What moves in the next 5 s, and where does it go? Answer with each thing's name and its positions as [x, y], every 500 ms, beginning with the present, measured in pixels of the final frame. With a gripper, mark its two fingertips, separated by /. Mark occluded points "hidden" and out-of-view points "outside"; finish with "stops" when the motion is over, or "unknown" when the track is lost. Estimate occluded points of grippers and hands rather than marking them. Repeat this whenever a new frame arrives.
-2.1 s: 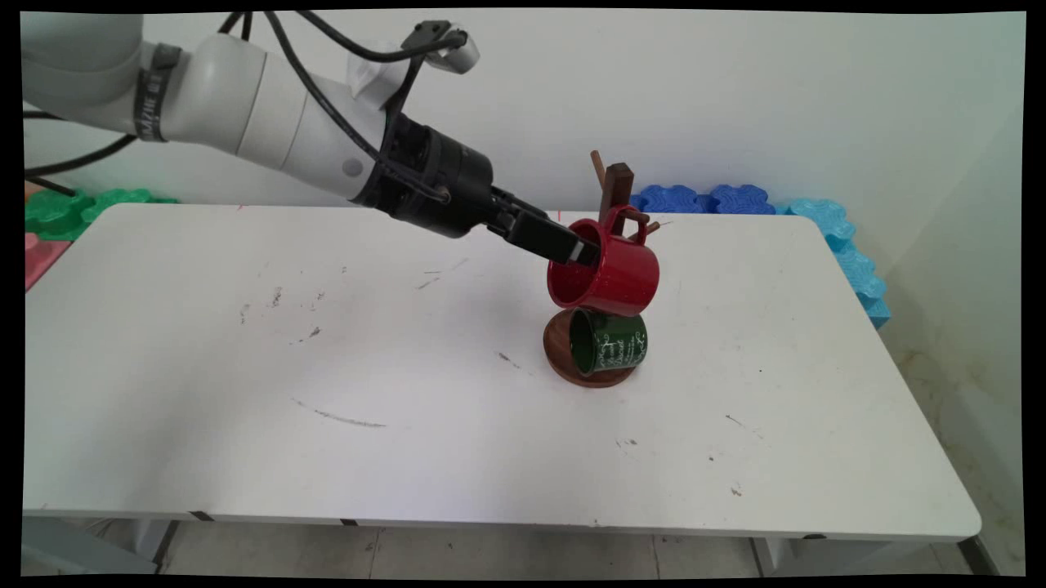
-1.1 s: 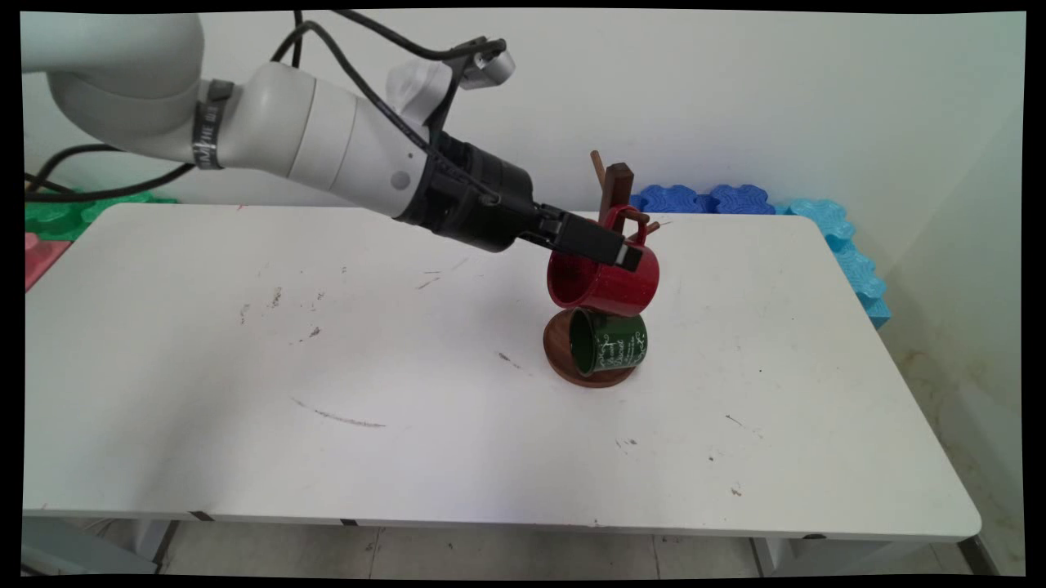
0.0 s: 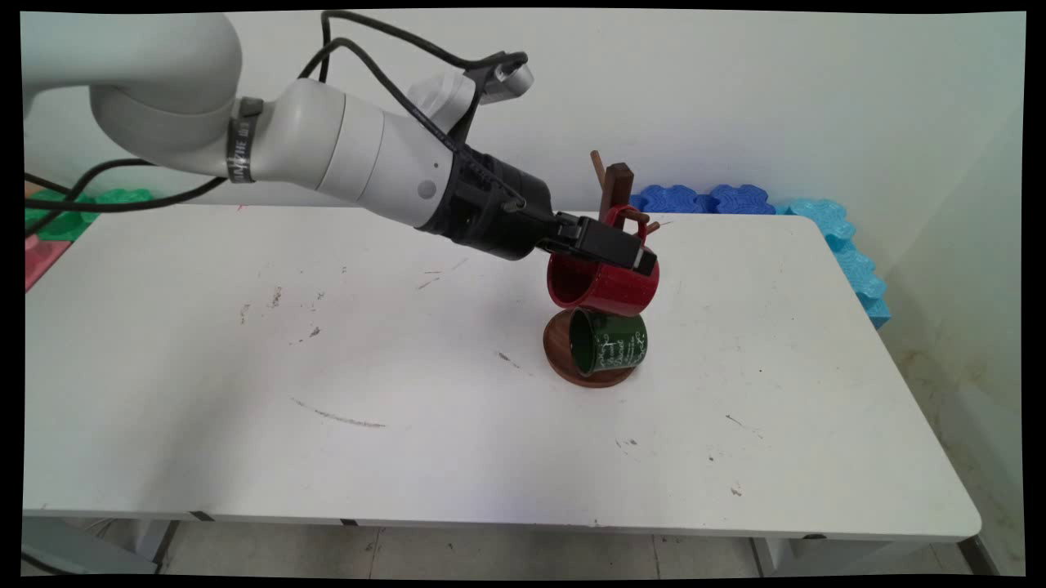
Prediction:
red mug: [606, 268] [606, 268] [612, 269] [618, 272] [618, 274] [621, 276] [622, 273] [623, 270] [626, 271] [631, 273] [641, 276]
black robot gripper: [654, 265]/[610, 261] [651, 275]/[608, 269] [642, 278]/[618, 273] [634, 280]/[627, 277] [634, 283]/[628, 279] [635, 285]/[629, 282] [636, 282]/[629, 278] [634, 278]/[628, 275] [638, 279]/[631, 276] [642, 281]/[635, 278] [652, 287]/[646, 284]

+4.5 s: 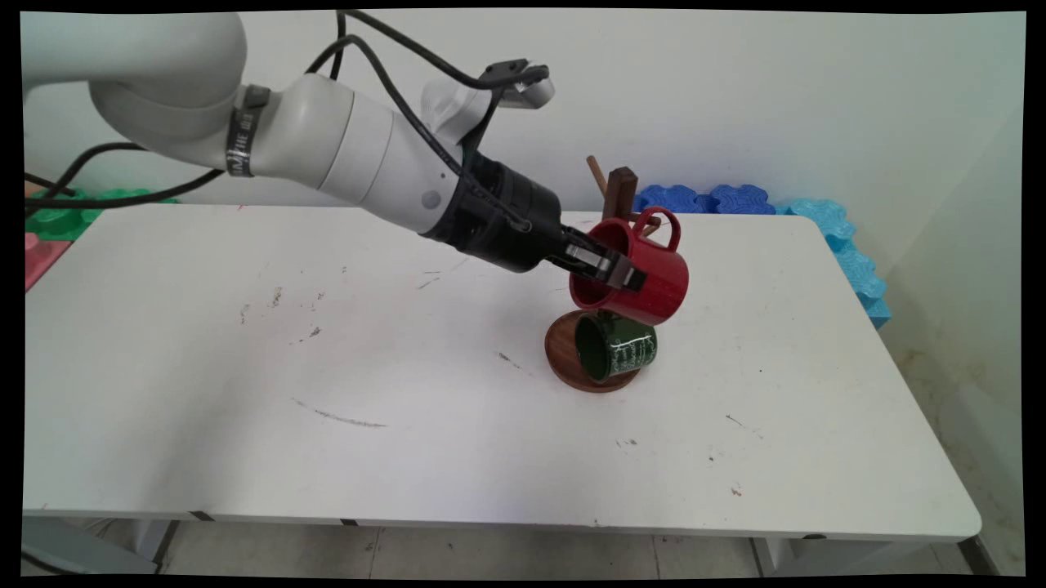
red mug: [631, 273] [641, 278] [642, 302] [590, 302] [538, 302] [488, 302] [474, 292] [460, 282] [448, 275] [443, 278] [438, 280]
black robot gripper: [642, 281]/[636, 278] [651, 288]/[645, 285] [639, 304]/[634, 299] [582, 307]/[580, 301] [524, 309]/[525, 303] [470, 311]/[473, 305] [456, 303]/[460, 297] [442, 295]/[446, 289] [430, 290]/[435, 283] [424, 292]/[429, 286] [418, 294]/[423, 288]

